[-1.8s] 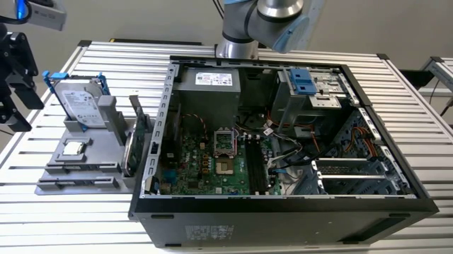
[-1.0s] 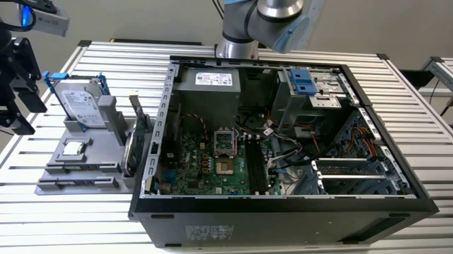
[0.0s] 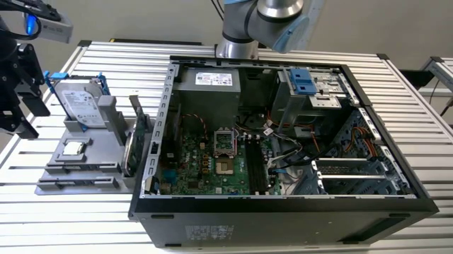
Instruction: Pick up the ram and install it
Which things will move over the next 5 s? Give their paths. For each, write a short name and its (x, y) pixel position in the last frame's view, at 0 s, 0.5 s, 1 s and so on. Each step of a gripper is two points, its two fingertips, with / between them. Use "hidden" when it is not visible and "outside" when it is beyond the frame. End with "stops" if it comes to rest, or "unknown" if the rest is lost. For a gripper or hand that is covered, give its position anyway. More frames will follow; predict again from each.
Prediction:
gripper: (43, 99)/(19, 143) (45, 101)/(21, 144) (47, 103)/(24, 146) (50, 104)/(27, 148) (51, 106)/(29, 150) (52, 108)/(30, 151) (54, 110)/(32, 153) (55, 112)/(34, 155) (57, 114)/(36, 157) (58, 116)/(38, 158) (59, 118)/(39, 160)

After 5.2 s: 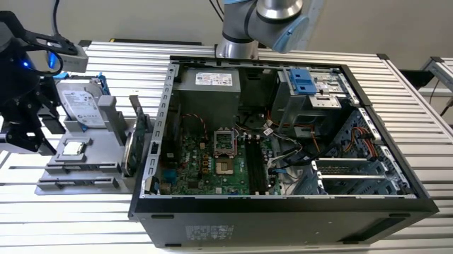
gripper: (60, 118)/(40, 161) (61, 120)/(41, 162) (62, 121)/(43, 163) (63, 123)/(44, 165) (64, 124)/(46, 166) (65, 126)/(47, 167) (66, 128)/(49, 169) (67, 129)/(50, 170) (68, 131)/(51, 172) (69, 133)/(53, 173) (70, 134)/(54, 175)

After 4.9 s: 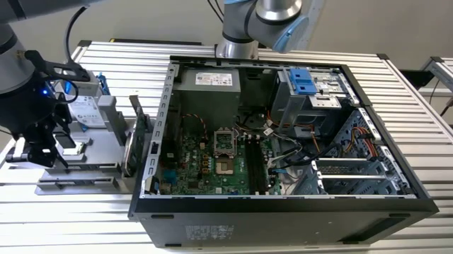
gripper: (70, 134)/(54, 174) (71, 135)/(55, 176) (72, 136)/(56, 177) (73, 138)/(57, 178) (74, 139)/(59, 179) (75, 141)/(60, 181) (76, 142)/(62, 182) (77, 144)/(63, 183) (78, 145)/(64, 185) stops

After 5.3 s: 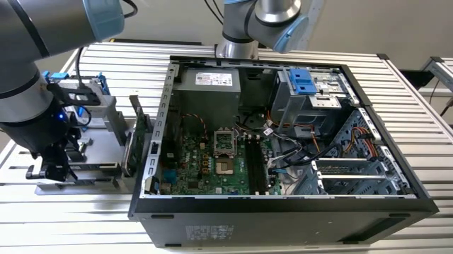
gripper: (79, 148)/(65, 187) (79, 149)/(66, 188) (80, 150)/(66, 190) (80, 152)/(66, 191) (80, 153)/(67, 192) (81, 154)/(68, 193) (81, 155)/(68, 194) (81, 156)/(69, 195) (82, 157)/(69, 197) stops

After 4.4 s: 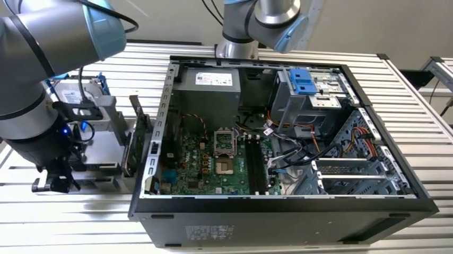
gripper: (81, 158)/(69, 198) (82, 159)/(69, 199) (82, 160)/(69, 200) (82, 160)/(69, 200) (82, 161)/(69, 200) (82, 161)/(69, 200) (79, 182)/(79, 182) stops

